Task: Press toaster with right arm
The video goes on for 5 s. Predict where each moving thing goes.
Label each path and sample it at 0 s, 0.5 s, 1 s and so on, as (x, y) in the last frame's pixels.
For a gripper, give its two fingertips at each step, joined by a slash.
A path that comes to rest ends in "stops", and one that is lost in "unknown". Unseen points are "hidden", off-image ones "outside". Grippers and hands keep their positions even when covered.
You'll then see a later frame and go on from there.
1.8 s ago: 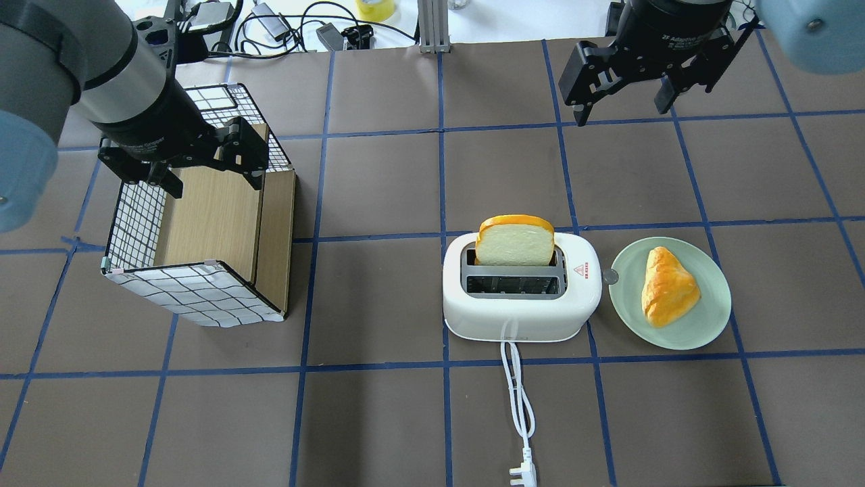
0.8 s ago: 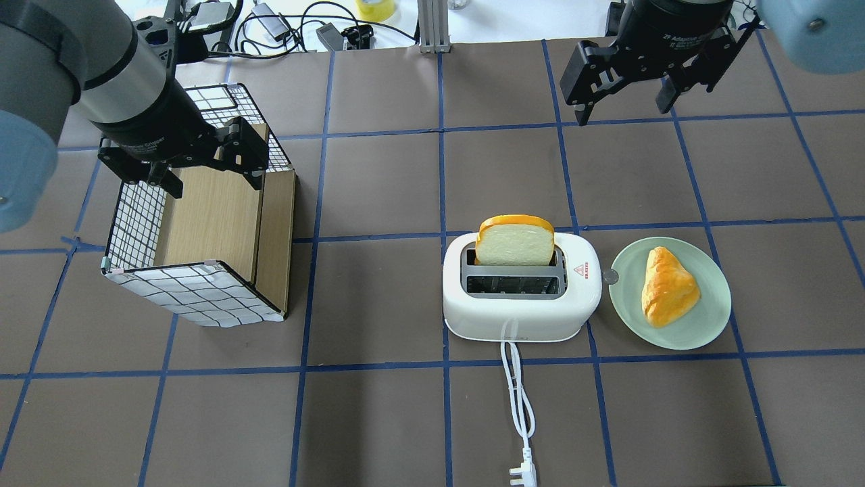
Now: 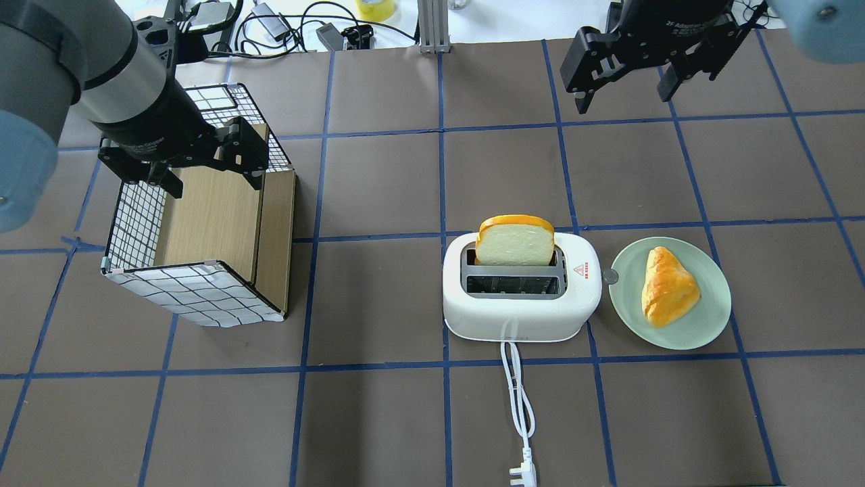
robot's right gripper: (586, 106)/(662, 96) (602, 110)/(673, 103) (666, 146)/(684, 146) (674, 182)/(675, 182) (663, 220)/(663, 220) (629, 245)/(629, 245) (628, 261)/(629, 261) (617, 270)/(617, 270) stops

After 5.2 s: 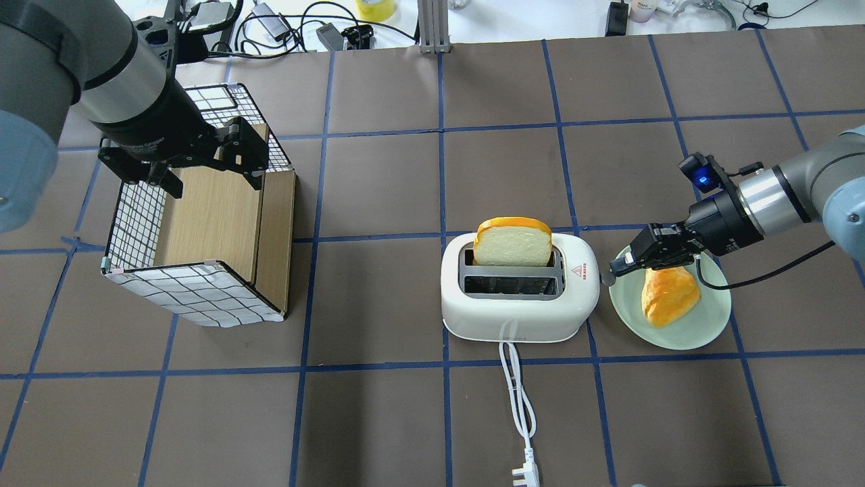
robot's right gripper: (615, 269)/(615, 269) (614, 271)/(614, 272) (609, 269)/(609, 269) (606, 273)/(607, 273) (602, 278)/(603, 279) (601, 280)/(601, 280) (601, 280)/(601, 281) (599, 282)/(599, 282) (597, 287)/(597, 287) (602, 283)/(602, 283) (632, 253)/(632, 253)

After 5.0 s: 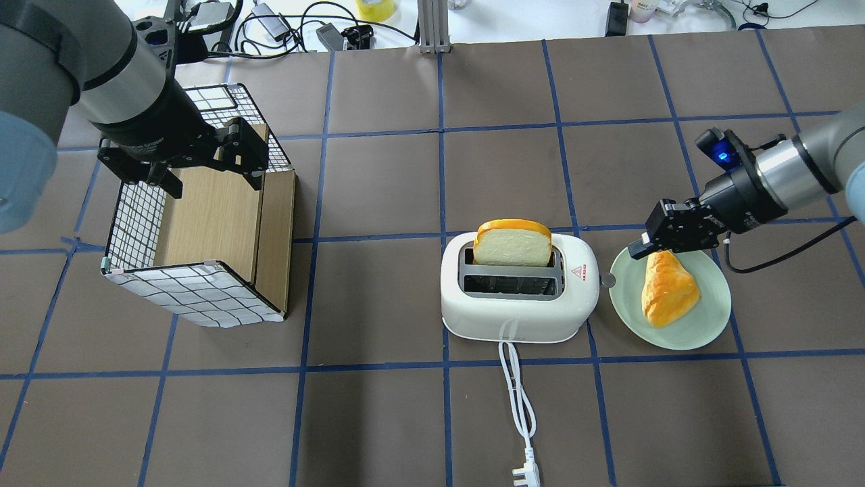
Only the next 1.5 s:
robot's right gripper: (636, 250)/(636, 250) (682, 183)/(682, 184) (642, 149)/(643, 149) (616, 117)/(631, 118)

